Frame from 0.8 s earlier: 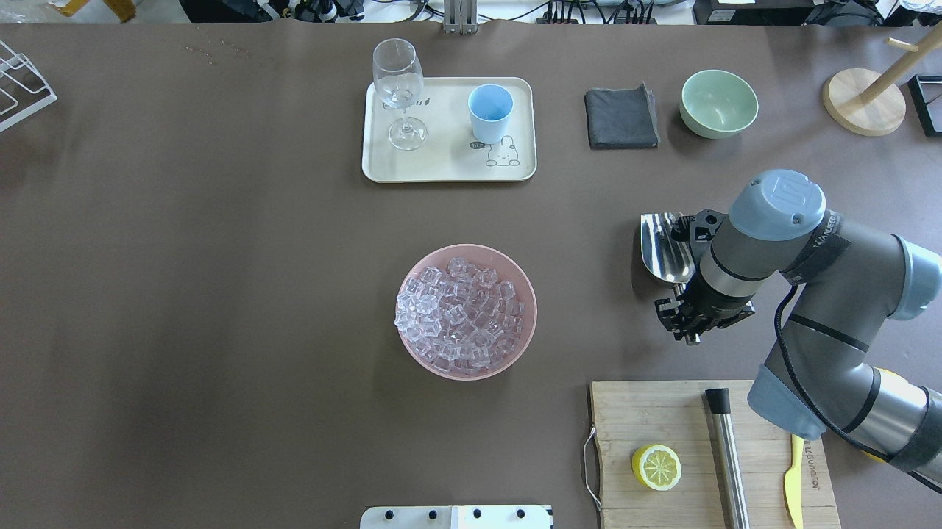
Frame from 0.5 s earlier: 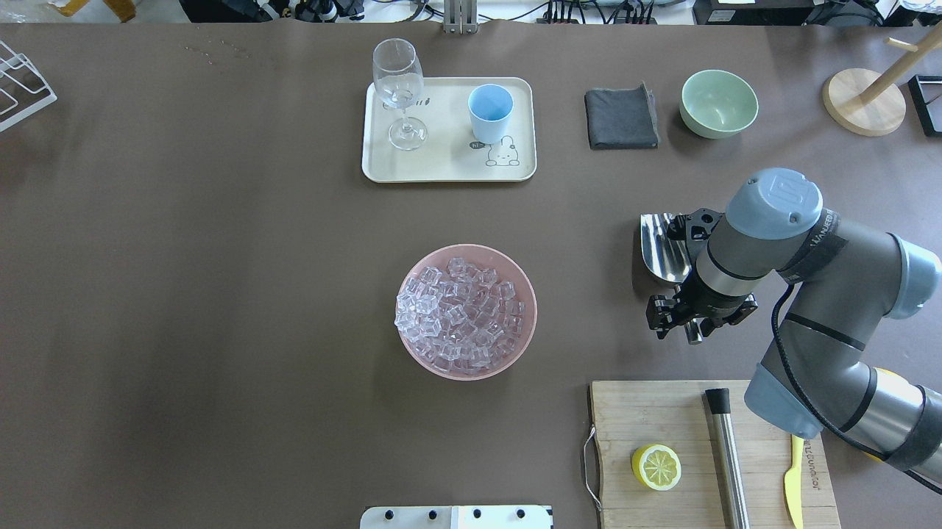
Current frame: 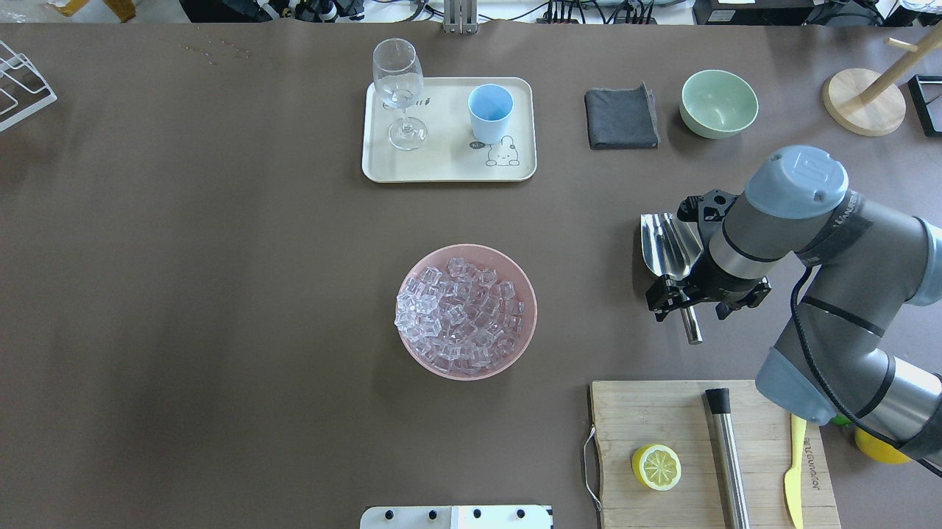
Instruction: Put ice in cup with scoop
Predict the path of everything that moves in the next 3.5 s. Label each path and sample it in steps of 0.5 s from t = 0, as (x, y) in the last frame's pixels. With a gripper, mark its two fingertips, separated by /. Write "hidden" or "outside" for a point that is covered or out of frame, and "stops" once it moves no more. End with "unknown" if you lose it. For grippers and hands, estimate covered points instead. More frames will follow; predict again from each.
robot's right gripper: (657, 320)/(713, 318) (708, 274)/(767, 270) (826, 250)/(889, 242) outside outside outside outside outside

